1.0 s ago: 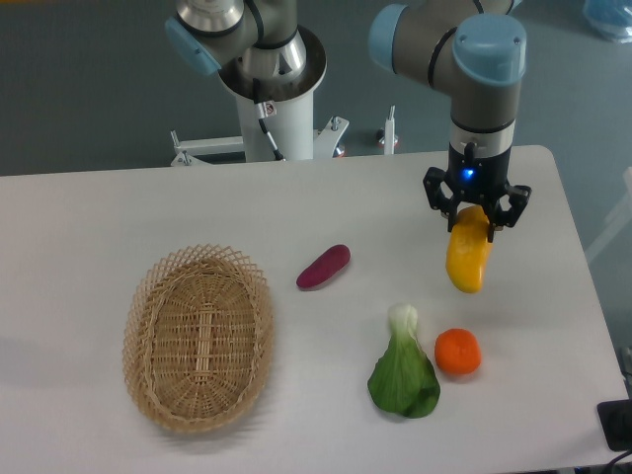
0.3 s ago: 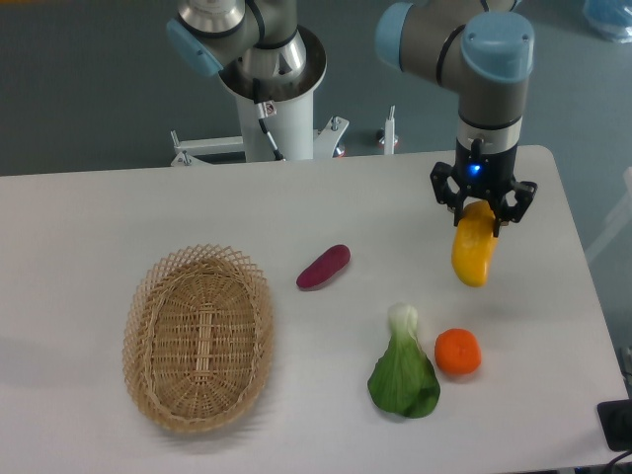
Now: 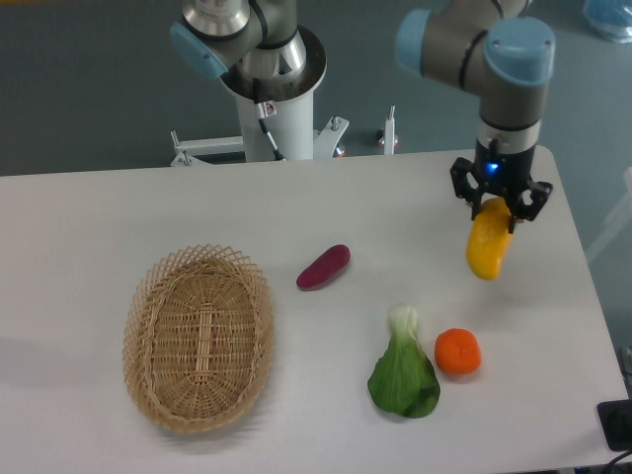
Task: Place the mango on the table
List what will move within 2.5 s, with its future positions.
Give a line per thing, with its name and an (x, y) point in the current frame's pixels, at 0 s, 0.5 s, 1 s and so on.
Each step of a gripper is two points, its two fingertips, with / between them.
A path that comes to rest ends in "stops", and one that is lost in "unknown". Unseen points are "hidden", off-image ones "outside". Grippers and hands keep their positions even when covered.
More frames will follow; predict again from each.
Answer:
yellow mango: (489, 239) (497, 259) (479, 269) (477, 273) stops
gripper: (507, 226)/(479, 216) (517, 249)/(490, 239) (493, 259)/(467, 250) (506, 261)/(458, 244) (536, 246)/(483, 232) (569, 220)/(514, 202)

